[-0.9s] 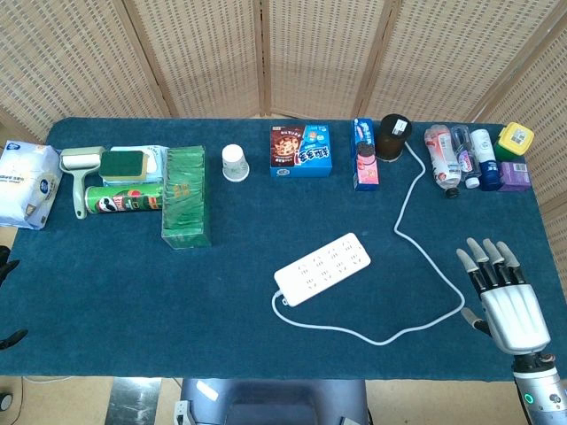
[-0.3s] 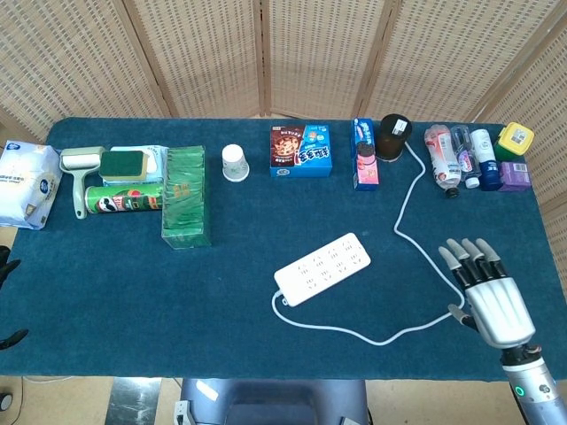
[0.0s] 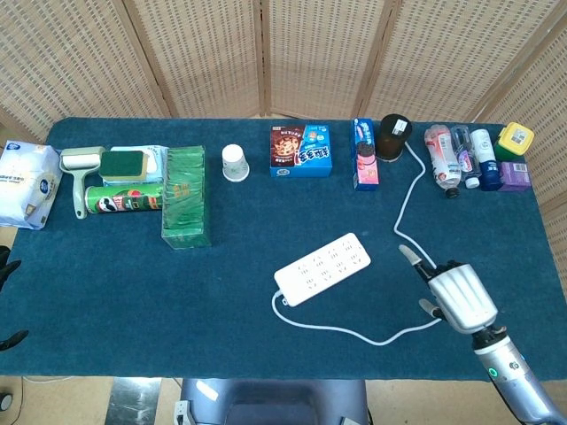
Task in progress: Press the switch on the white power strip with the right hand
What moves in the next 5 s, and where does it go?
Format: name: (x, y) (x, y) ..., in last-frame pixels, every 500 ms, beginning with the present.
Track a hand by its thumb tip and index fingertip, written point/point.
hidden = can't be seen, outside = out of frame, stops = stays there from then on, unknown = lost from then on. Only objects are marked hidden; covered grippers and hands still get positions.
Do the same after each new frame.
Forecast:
right robot hand: (421, 301)/(401, 247) (377, 298)/(355, 278) (356, 298)/(333, 277) (327, 300)/(307, 280) (312, 300)/(295, 279) (304, 300)/(290, 280) (302, 302)/(289, 283) (303, 303)/(290, 283) (301, 304)/(291, 284) (302, 304)/(291, 284) (300, 297)/(287, 275)

